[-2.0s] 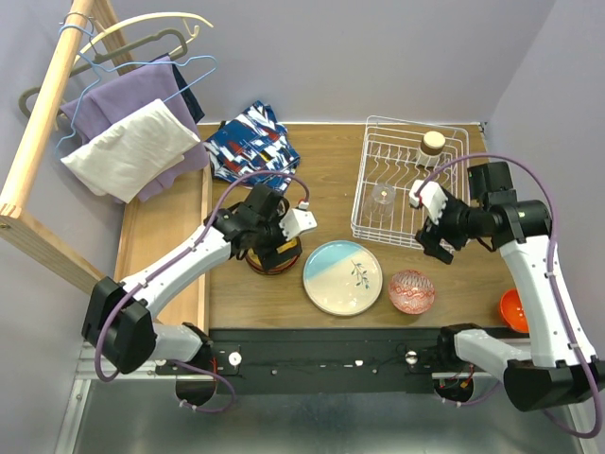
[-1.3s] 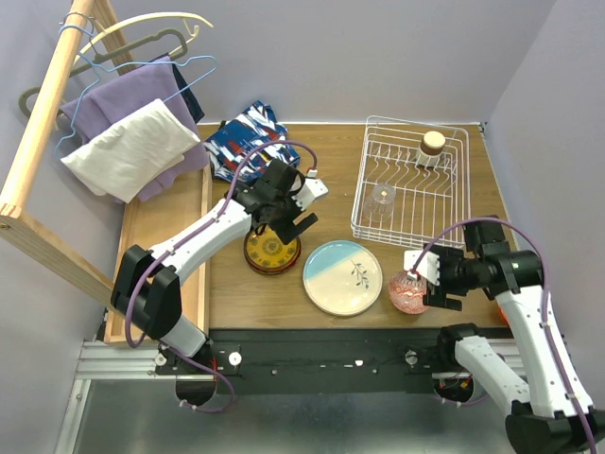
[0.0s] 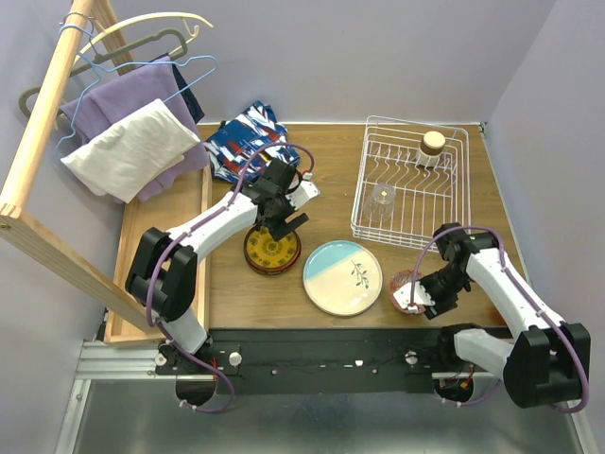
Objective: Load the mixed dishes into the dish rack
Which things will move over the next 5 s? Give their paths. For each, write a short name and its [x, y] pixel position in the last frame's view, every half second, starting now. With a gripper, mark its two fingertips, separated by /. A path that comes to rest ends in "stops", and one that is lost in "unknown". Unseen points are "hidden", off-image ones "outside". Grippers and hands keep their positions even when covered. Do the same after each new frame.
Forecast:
blue and red patterned bowl: [411, 291] [412, 287] [409, 261] [386, 225] [365, 206] [406, 173] [416, 185] [411, 197] [412, 196] [419, 199] [429, 207]
robot's left gripper: [264, 208]/[280, 232] [265, 208]/[282, 232] [267, 208]/[284, 232] [267, 207]/[284, 231] [271, 215]/[286, 238] [273, 200]/[290, 224] [275, 194]/[292, 217] [276, 198]/[294, 219] [276, 199]/[294, 221] [279, 198]/[298, 218] [275, 203]/[294, 224]
robot's right gripper: [430, 314]/[420, 299] [425, 307]/[425, 307] [421, 278]/[421, 278] [399, 245]/[399, 245] [375, 212]/[375, 212] [415, 172]/[415, 172] [428, 179]/[428, 179] [423, 189]/[423, 189] [422, 188]/[422, 188] [436, 191]/[441, 194] [449, 190]/[453, 190]

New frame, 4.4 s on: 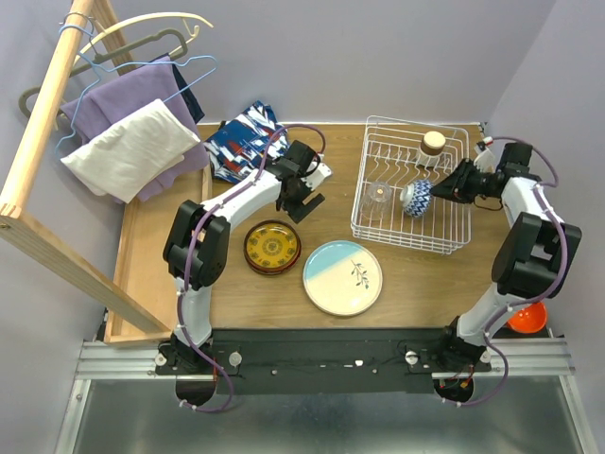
blue and red patterned bowl: [417, 198] [427, 206] [435, 212] stops
orange bowl: [525, 311] [525, 311] [525, 311] [525, 311] [525, 311] [525, 311] hidden [526, 288] [528, 222] [474, 168] [424, 190]
robot's left gripper: [278, 197]/[297, 218] [276, 205]/[295, 225] [269, 193]/[290, 215] [265, 194]/[286, 217] [270, 183]/[291, 206] [272, 186]/[293, 209] [273, 187]/[294, 209] [311, 168]/[328, 192] [331, 171]/[347, 194] [308, 177]/[327, 200] [284, 169]/[304, 192]
robot's right gripper: [431, 191]/[434, 194] [452, 190]/[460, 191] [428, 189]/[428, 189] [436, 185]/[448, 183] [489, 259]/[512, 256] [496, 302]/[514, 300] [498, 316]/[512, 315] [504, 303]/[504, 303] [525, 232]/[525, 232] [465, 165]/[465, 165] [423, 194]/[423, 194]

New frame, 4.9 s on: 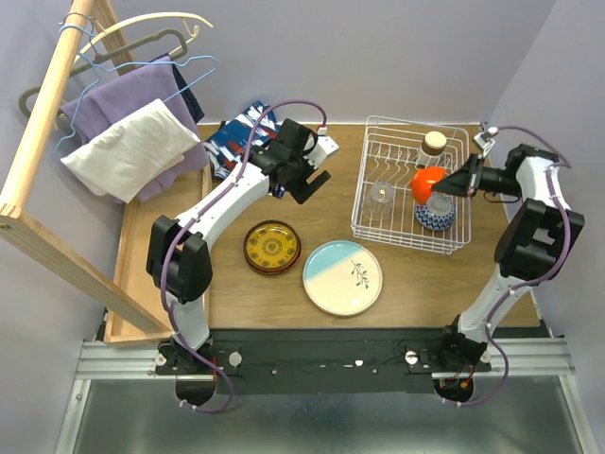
orange bowl: [427, 185] [410, 205] [401, 218] [404, 219] [413, 221] stops
robot's left gripper: [287, 172]/[306, 194] [282, 169]/[301, 192] [282, 170]/[301, 193] [284, 171]/[303, 194] [289, 172]/[308, 194] [285, 174]/[305, 197] [277, 185]/[297, 208] stops
robot's right gripper: [432, 186]/[432, 186] [408, 205]/[408, 205] [405, 221]/[405, 221] [412, 228]/[412, 229] [432, 233]/[436, 234] [448, 207]/[460, 189] [423, 207]/[424, 184] [413, 224]/[408, 201] [407, 232]/[402, 212] [404, 227]/[402, 213] [398, 220]/[397, 204]

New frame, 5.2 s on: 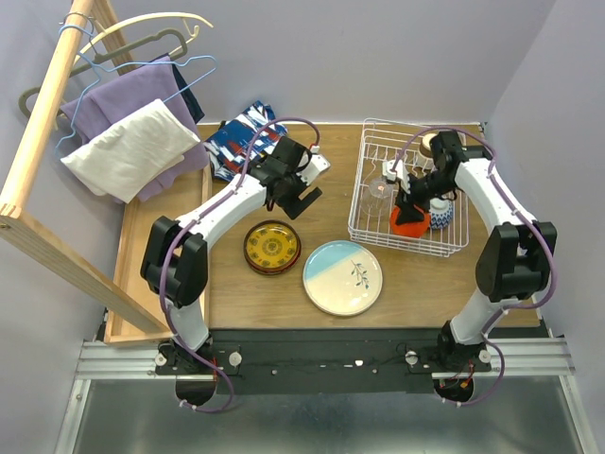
blue and red patterned bowl: [435, 212] [434, 213] [433, 214] [433, 214] [433, 214] [433, 214] [435, 213] [441, 215] [446, 220] stops
orange bowl: [409, 220] [407, 227] [406, 233] [406, 234] [406, 234] [406, 234] [407, 235] [413, 240] [423, 246] stops
white wire dish rack: [410, 187] [410, 188] [409, 189] [409, 189] [409, 189] [409, 189] [411, 189] [418, 193] [427, 199] stops
clear drinking glass: [377, 195] [377, 196] [376, 198] [376, 198] [376, 198] [376, 198] [377, 198] [383, 203] [391, 212] stops
robot's left gripper: [278, 188]/[297, 211] [277, 191]/[296, 213] [279, 189]/[298, 211] [286, 185]/[306, 205] [297, 182]/[316, 198] [275, 185]/[295, 207] [272, 187]/[292, 210] [273, 189]/[293, 212] [276, 189]/[296, 210] [280, 193]/[299, 214] [278, 196]/[298, 217]
robot's right gripper: [395, 223]/[395, 207] [396, 225]/[397, 210] [406, 234]/[408, 217] [411, 213]/[419, 192] [386, 194]/[392, 176] [404, 242]/[403, 220] [408, 247]/[407, 239] [423, 249]/[423, 249] [438, 269]/[436, 253] [411, 226]/[416, 202] [383, 205]/[392, 182]

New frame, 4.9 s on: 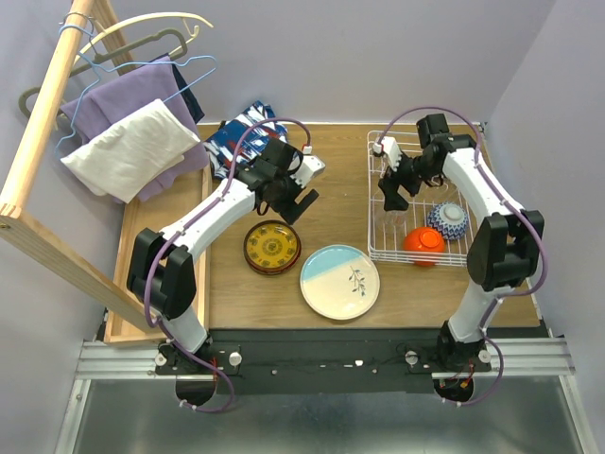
clear drinking glass: [391, 212] [391, 214] [392, 225] [391, 232] stops
small yellow patterned plate: [272, 245] [272, 245] [272, 245] [272, 245] [272, 245] [272, 246] [271, 246] [272, 246] [273, 241] [276, 233] [285, 226]
robot's left gripper: [278, 196]/[298, 217] [279, 198]/[299, 219] [280, 197]/[300, 217] [279, 199]/[299, 220] [242, 205]/[262, 222] [276, 213]/[290, 233] [260, 209]/[275, 227] [267, 224]/[270, 229] [265, 218]/[265, 218] [267, 208]/[267, 208] [275, 205]/[275, 205]
robot's right gripper: [385, 208]/[394, 185] [385, 217]/[393, 196] [390, 230]/[396, 213] [389, 226]/[398, 205] [376, 181]/[396, 162] [355, 205]/[369, 184] [355, 210]/[370, 189] [355, 210]/[369, 189] [353, 204]/[367, 183] [332, 206]/[340, 189] [304, 212]/[304, 194]

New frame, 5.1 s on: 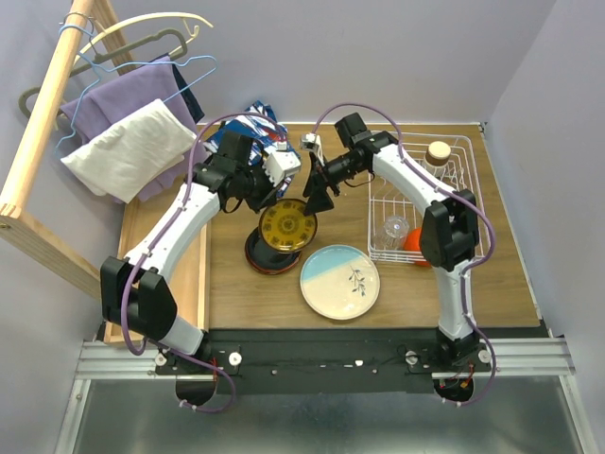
small yellow patterned plate: [287, 225] [290, 216] [312, 187] hidden hidden hidden [461, 174] [458, 177] stops
robot's left gripper: [277, 202]/[277, 202] [280, 193]/[280, 193] [261, 133]/[282, 151] [265, 143]/[286, 158] [268, 146]/[290, 161] [269, 150]/[290, 165] [270, 151]/[291, 166] [269, 174]/[290, 190] [253, 213]/[270, 231] [248, 222]/[264, 237] [258, 222]/[258, 222]
robot's right gripper: [304, 213]/[303, 196] [301, 203]/[301, 201] [327, 175]/[327, 175] [424, 127]/[424, 127] [482, 151]/[482, 151] [485, 159]/[485, 159] [476, 165]/[476, 165] [455, 170]/[479, 166] [442, 155]/[479, 153] [416, 169]/[449, 165] [412, 172]/[444, 168]

